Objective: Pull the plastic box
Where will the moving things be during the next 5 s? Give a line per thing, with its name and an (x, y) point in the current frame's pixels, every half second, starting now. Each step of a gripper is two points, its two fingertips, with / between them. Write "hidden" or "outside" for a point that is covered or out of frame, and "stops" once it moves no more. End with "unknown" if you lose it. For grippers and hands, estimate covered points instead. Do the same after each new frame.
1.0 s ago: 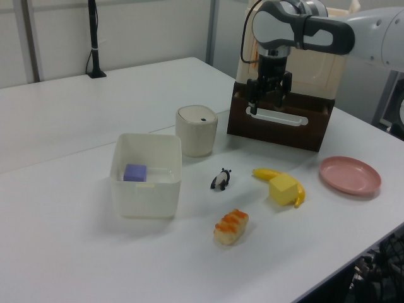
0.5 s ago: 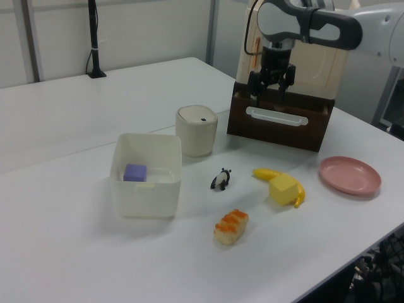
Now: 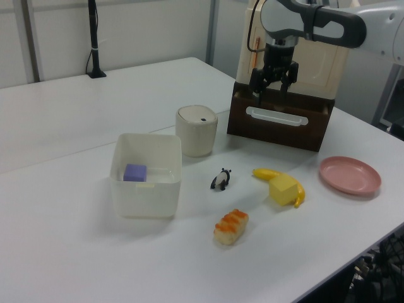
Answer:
translucent white plastic box: (146, 175) (146, 175) (146, 175) (146, 175) (146, 175) (146, 175) (146, 175) (146, 175) (159, 173) (169, 172) (171, 172)
purple cube: (135, 175) (135, 175) (135, 175) (135, 175) (135, 175) (135, 175) (135, 175) (135, 175) (149, 172) (157, 172) (158, 172)
gripper: (282, 97)/(259, 104) (284, 98)/(260, 104) (285, 97)/(261, 103) (285, 111)/(264, 118) (232, 122)/(219, 132) (191, 132)/(185, 148) (173, 145)/(169, 163) (175, 151)/(172, 169) (191, 150)/(188, 167) (200, 143)/(199, 159) (205, 129)/(199, 145)

